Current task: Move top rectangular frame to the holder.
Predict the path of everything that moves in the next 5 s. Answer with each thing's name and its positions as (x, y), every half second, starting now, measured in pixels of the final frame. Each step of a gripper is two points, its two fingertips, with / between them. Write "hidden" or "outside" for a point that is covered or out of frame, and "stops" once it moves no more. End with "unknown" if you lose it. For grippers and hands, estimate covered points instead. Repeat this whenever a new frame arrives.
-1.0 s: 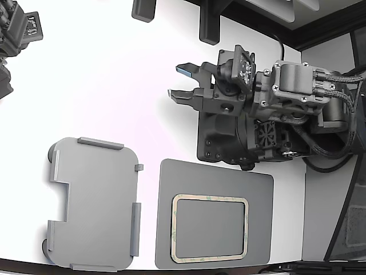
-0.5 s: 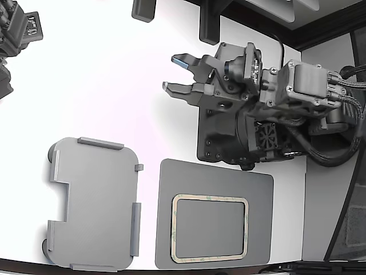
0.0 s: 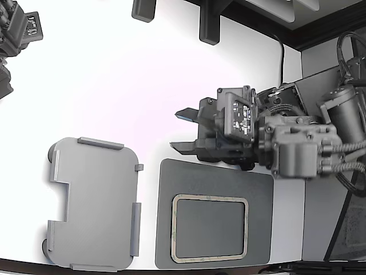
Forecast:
rectangular frame with beige tape: (210, 229) (210, 229) (210, 229) (210, 229) (210, 229) (210, 229) (209, 233) (206, 244) (140, 246) (109, 218) (94, 206)
black two-finger gripper: (175, 115)/(170, 144) (199, 183)/(194, 205) (202, 186)/(198, 206) (206, 189)/(202, 207) (208, 192)/(206, 208) (208, 194)/(206, 203) (205, 198)/(203, 202) (197, 204)/(195, 207) (164, 214)/(163, 218) (139, 188)/(138, 192) (125, 179)/(124, 183)

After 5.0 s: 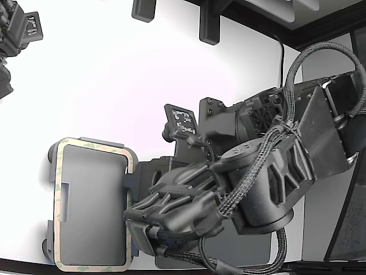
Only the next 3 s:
black two-finger gripper: (125, 179)/(124, 183) (124, 180)/(123, 184) (126, 179)/(125, 184) (127, 179)/(126, 184) (122, 173)/(120, 186) (156, 104)/(150, 124) (184, 49)/(174, 74)

